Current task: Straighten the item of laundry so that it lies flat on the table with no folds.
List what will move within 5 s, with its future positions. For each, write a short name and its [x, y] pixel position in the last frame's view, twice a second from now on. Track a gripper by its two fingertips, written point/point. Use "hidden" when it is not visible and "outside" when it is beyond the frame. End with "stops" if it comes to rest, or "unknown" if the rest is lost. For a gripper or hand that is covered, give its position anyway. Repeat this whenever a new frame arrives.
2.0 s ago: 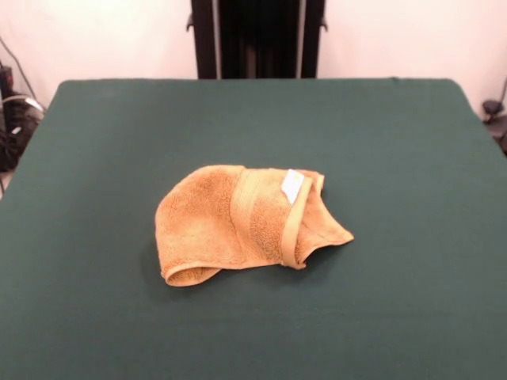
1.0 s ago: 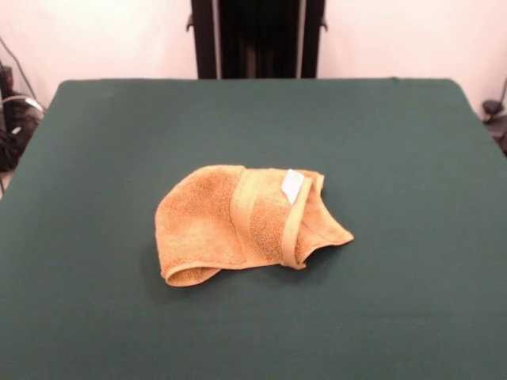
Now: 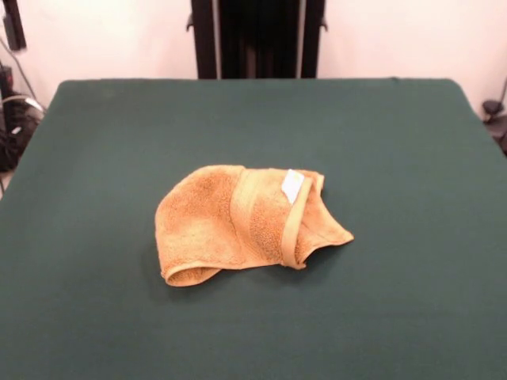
orange towel: [244, 222] [244, 222] [244, 222] [245, 222] [269, 226] [265, 238] [274, 245] [284, 251] [288, 256] [286, 268] [288, 277]
red two-finger gripper: [0, 52]/[18, 49] [6, 135]/[46, 132] [43, 192]/[92, 188] [130, 209]/[177, 205] [177, 221]/[224, 215] [172, 236]/[219, 236] [185, 234]/[233, 237] [204, 231]/[252, 236] [205, 237]/[253, 244] [214, 285]/[259, 292] [215, 293]/[259, 304]

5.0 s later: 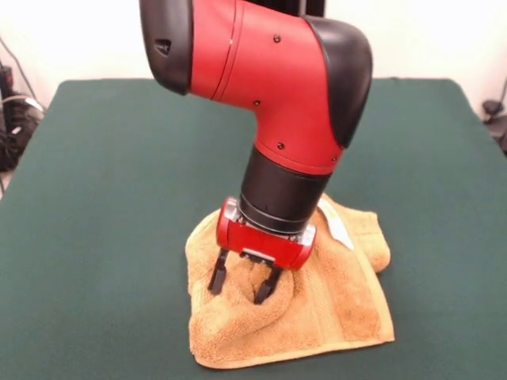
orange towel: [287, 276] [297, 284] [304, 291] [322, 291] [311, 285] [259, 287] [250, 288] [250, 287] [256, 270] [251, 263] [246, 258]
red two-finger gripper: [214, 293]/[258, 303] [226, 298]/[269, 310] [239, 302]/[280, 315] [262, 303]/[303, 317] [237, 284]/[277, 299] [172, 289]/[207, 304] [163, 291]/[200, 303] [175, 281]/[215, 290] [196, 236]/[233, 245] [196, 222]/[232, 231] [194, 212]/[230, 221]

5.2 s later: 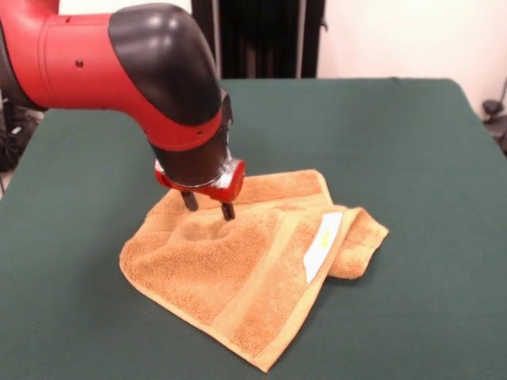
red two-finger gripper: [193, 210]/[230, 219] [193, 210]/[230, 218] [192, 209]/[230, 219] [186, 208]/[226, 216] [167, 185]/[212, 194] [149, 144]/[198, 154] [158, 148]/[207, 158] [170, 170]/[216, 179] [179, 201]/[222, 210] [196, 220]/[237, 226] [211, 199]/[249, 204]

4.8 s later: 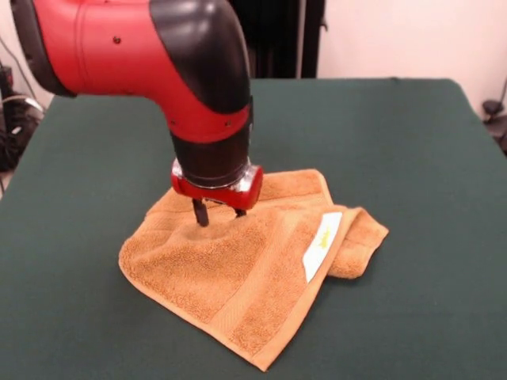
red two-finger gripper: [204, 226]/[242, 230] [222, 160]/[258, 166] [228, 143]/[264, 149] [223, 143]/[261, 153] [225, 110]/[267, 120] [244, 127]/[286, 134] [264, 143]/[307, 150] [281, 163]/[327, 170] [275, 193]/[320, 201] [257, 217]/[298, 227] [257, 189]/[295, 197]

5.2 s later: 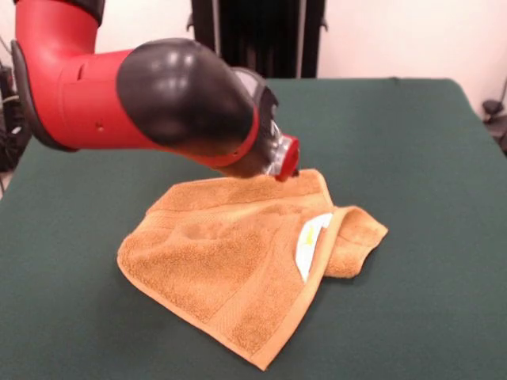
orange towel: [243, 256] [243, 257] [241, 261] [241, 261] [241, 261] [241, 261] [243, 261] [246, 260] [249, 250] [255, 238] [256, 225]
red two-finger gripper: [260, 167]/[296, 173] [226, 174]/[261, 182] [185, 215]/[222, 228] [150, 234]/[192, 249] [141, 245]/[183, 260] [147, 264]/[187, 279] [167, 270]/[204, 286] [175, 268]/[210, 284] [176, 251]/[211, 268] [183, 236]/[217, 251] [182, 221]/[215, 234]

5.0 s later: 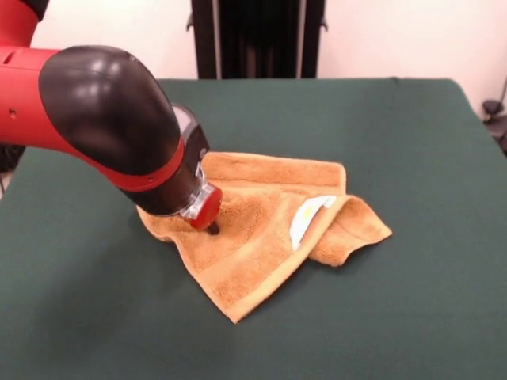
orange towel: [256, 224] [264, 196] [266, 177] [265, 172] stops
red two-finger gripper: [182, 219]/[215, 233] [188, 180]/[220, 192] [193, 149]/[224, 160] [175, 133]/[208, 145] [104, 111]/[141, 131] [26, 115]/[55, 141] [0, 155]/[7, 183] [0, 195]/[21, 232] [39, 177]/[89, 213] [71, 144]/[118, 187] [113, 159]/[155, 204]

